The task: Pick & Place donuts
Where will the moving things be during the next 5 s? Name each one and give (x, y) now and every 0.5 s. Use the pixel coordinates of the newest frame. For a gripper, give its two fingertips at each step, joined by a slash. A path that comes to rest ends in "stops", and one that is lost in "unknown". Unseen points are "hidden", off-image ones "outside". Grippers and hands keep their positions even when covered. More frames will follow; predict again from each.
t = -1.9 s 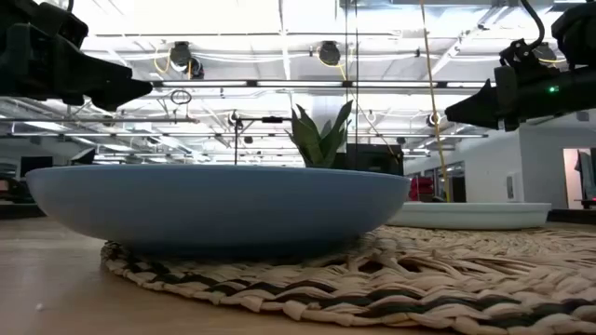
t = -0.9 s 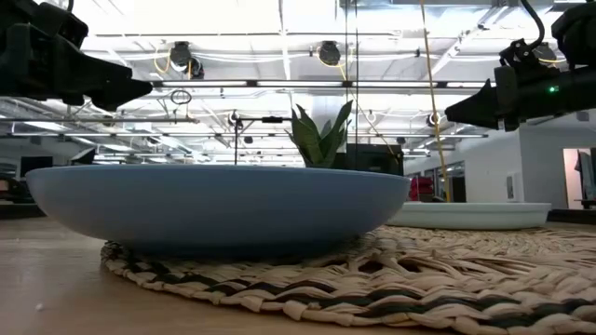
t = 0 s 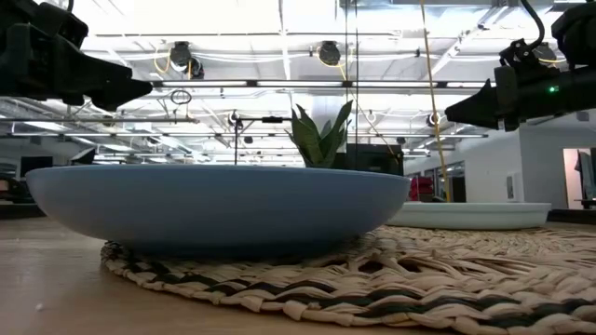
robot's right gripper: (450, 124)/(454, 128) (450, 124)/(454, 128) (450, 124)/(454, 128) (450, 124)/(454, 128) (450, 124)/(454, 128) (450, 124)/(454, 128) (450, 124)/(454, 128) (450, 124)/(454, 128) (450, 123)/(454, 128) (449, 120)/(454, 131) (495, 22)/(479, 52)

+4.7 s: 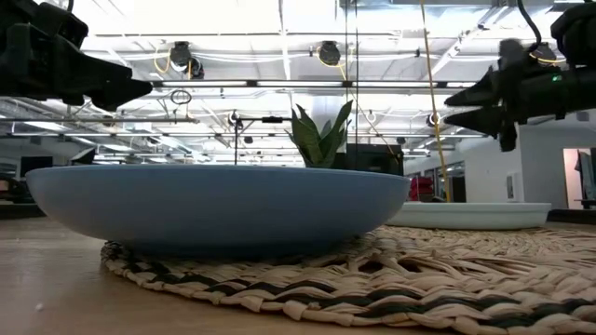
robot's right gripper: (449, 111)/(450, 126) outside/(500, 14) outside outside outside outside outside outside outside outside (493, 145)/(493, 145)

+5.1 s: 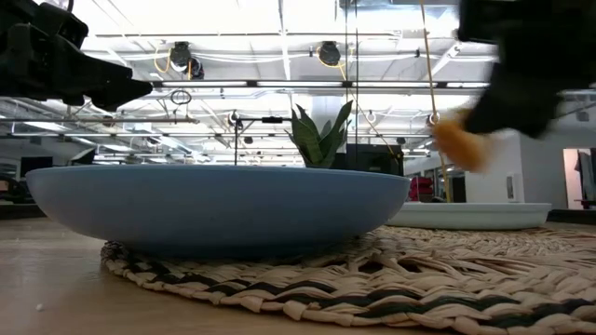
tan glazed donut: (463, 140) (327, 102) (297, 35) (307, 64) (312, 89) (318, 96) (334, 114) (369, 152) (405, 174) (442, 193) (457, 202)
robot's right gripper: (440, 133)/(440, 133) (307, 76)/(307, 76) (299, 22)/(299, 22) (307, 76)/(307, 76) (315, 86)/(316, 85) (320, 98)/(320, 98) (331, 115)/(331, 115) (368, 153)/(368, 153) (413, 191)/(413, 191) (460, 209)/(460, 209) (457, 209)/(459, 207)

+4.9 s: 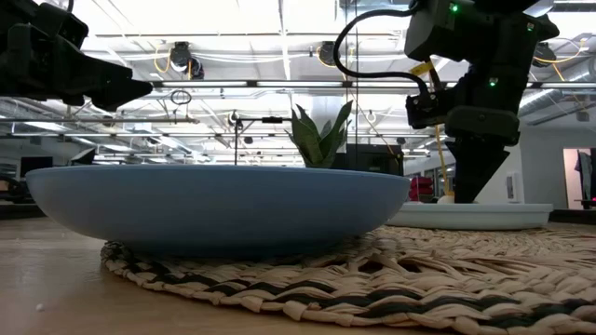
robot's right gripper: (458, 209)/(460, 208) (455, 210)/(459, 209) (458, 205)/(464, 210) (443, 172)/(451, 182) (430, 171)/(434, 175) (388, 149)/(395, 146) (370, 113)/(382, 108) (383, 133)/(395, 125) (407, 149)/(418, 139) (426, 90)/(440, 85) (452, 72)/(463, 66)

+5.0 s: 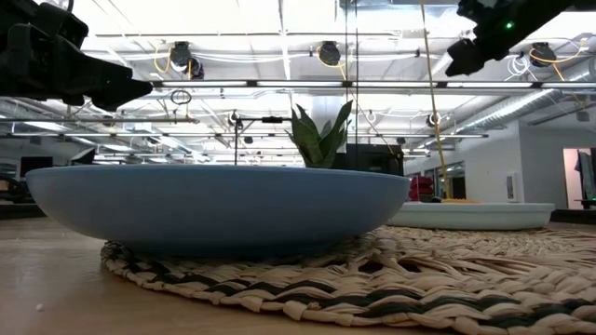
robot's right gripper: (452, 72)/(463, 66) (432, 73)/(439, 73) (487, 80)/(498, 79) (487, 81)/(498, 85) (471, 165)/(484, 166) (444, 188)/(456, 188) (440, 203)/(454, 201) (434, 215)/(450, 212) (438, 214)/(454, 210) (437, 206)/(453, 203) (431, 214)/(448, 210)

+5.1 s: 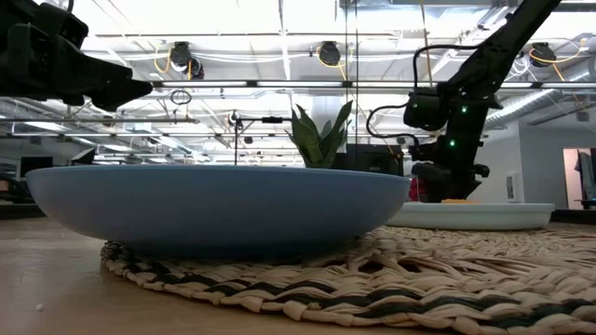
tan donut with white icing: hidden hidden hidden hidden hidden hidden hidden hidden (400, 133) (387, 106) (396, 66)
robot's right gripper: (432, 214)/(448, 210) (433, 214)/(448, 210) (433, 214)/(447, 210) (432, 215)/(447, 212) (432, 219)/(447, 215) (435, 217)/(450, 214) (437, 216)/(446, 214) (426, 196)/(434, 197) (407, 147)/(414, 152) (386, 105)/(388, 114) (390, 70)/(387, 84)

